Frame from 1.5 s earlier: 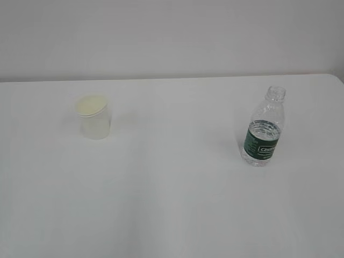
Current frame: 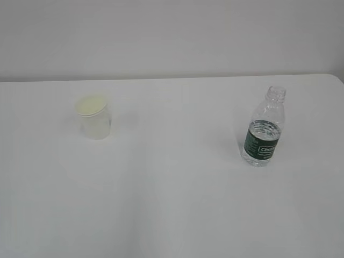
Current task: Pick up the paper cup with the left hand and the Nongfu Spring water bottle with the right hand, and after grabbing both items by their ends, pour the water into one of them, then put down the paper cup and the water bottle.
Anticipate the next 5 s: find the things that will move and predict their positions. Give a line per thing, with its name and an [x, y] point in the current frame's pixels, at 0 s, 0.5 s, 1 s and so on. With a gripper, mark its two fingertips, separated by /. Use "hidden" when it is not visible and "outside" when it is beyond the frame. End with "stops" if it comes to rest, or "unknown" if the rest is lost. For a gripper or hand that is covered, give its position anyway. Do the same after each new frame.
robot's left gripper: outside outside outside outside outside outside outside outside outside outside outside/[1, 114]
robot's right gripper: outside outside outside outside outside outside outside outside outside [343, 87]/outside [327, 107]/outside

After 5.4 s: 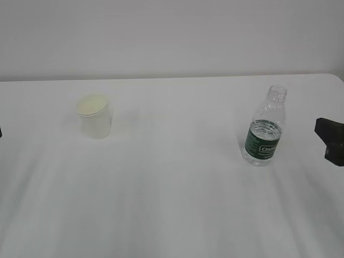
robot's left gripper: outside outside/[6, 167] outside/[14, 173] outside/[25, 175] [13, 179]/[37, 184] stops
robot's right gripper: [318, 127]/outside [302, 152]/[330, 145] [293, 163]/[320, 155] [287, 183]/[313, 176] [286, 183]/[312, 176] [280, 181]/[305, 170] [274, 178]/[300, 168] [264, 175]/[288, 167] [257, 166]/[281, 160] [253, 164]/[282, 157] [248, 147]/[277, 141]

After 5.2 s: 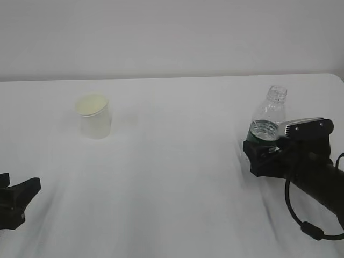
clear water bottle with green label: [264, 129] [264, 129] [264, 129] [266, 129] [268, 129] [264, 124] [266, 112] [269, 101] [267, 102] stops
robot's left gripper: [11, 179]/[35, 182] [11, 179]/[35, 182] [11, 179]/[35, 182] [11, 179]/[35, 182] [11, 179]/[35, 182] [11, 179]/[35, 182] [12, 172]/[37, 177] [28, 156]/[57, 162] [50, 142]/[76, 147] [63, 132]/[86, 139] [74, 127]/[95, 133]
robot's right gripper: [245, 147]/[273, 141] [240, 141]/[267, 135] [240, 145]/[264, 140] [242, 145]/[262, 140] [242, 143]/[263, 138] [241, 142]/[258, 138] [245, 120]/[262, 113] [246, 120]/[264, 113] [244, 122]/[261, 114] stops

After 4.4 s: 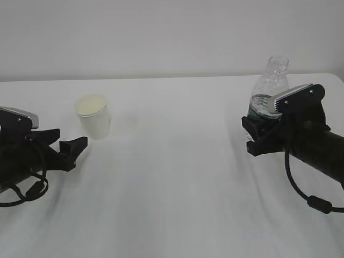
white paper cup: [94, 117] [93, 116] [93, 114] [92, 113] [95, 113] [103, 114] [116, 116] [133, 134] [167, 150] [199, 164] [209, 166]
clear water bottle with green label: [267, 103] [266, 103] [266, 103] [266, 103] [266, 103] [266, 103] [265, 105] [264, 106] [257, 111] [251, 115] [246, 115]
robot's left gripper: [62, 134]/[85, 141] [73, 127]/[94, 133] [81, 120]/[100, 126] [87, 114]/[106, 120] [92, 113]/[109, 119] [103, 118]/[116, 124] [116, 113]/[126, 122] [134, 131]/[140, 143] [168, 149]/[173, 165] [200, 163]/[206, 182] [209, 163]/[216, 183]
robot's right gripper: [244, 122]/[261, 114] [244, 123]/[261, 114] [244, 123]/[261, 114] [244, 122]/[261, 114] [244, 122]/[261, 114] [244, 122]/[261, 113] [245, 125]/[261, 116] [244, 125]/[261, 116] [241, 127]/[256, 117] [234, 135]/[248, 122] [230, 135]/[241, 119]

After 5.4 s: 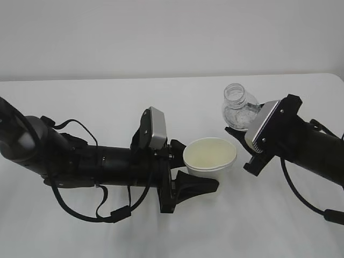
white paper cup: [210, 167] [210, 167] [211, 165] [212, 165] [213, 166] [209, 159] [206, 155] [206, 156] [206, 158] stops
clear water bottle with green label: [245, 113] [247, 110] [249, 107] stops
robot's left gripper: [210, 163]/[216, 184] [210, 165]/[216, 185] [212, 158]/[218, 179] [214, 164]/[220, 186] [214, 164]/[220, 186] [207, 152]/[214, 171] [207, 152]/[214, 171] [207, 154]/[214, 173] [207, 155]/[213, 175] stops
robot's right gripper: [229, 129]/[240, 111] [230, 120]/[241, 101] [234, 114]/[245, 94] [238, 110]/[248, 90] [239, 110]/[248, 90] [241, 108]/[249, 88] [244, 106]/[251, 86] [246, 106]/[251, 86] [246, 106]/[251, 86] stops

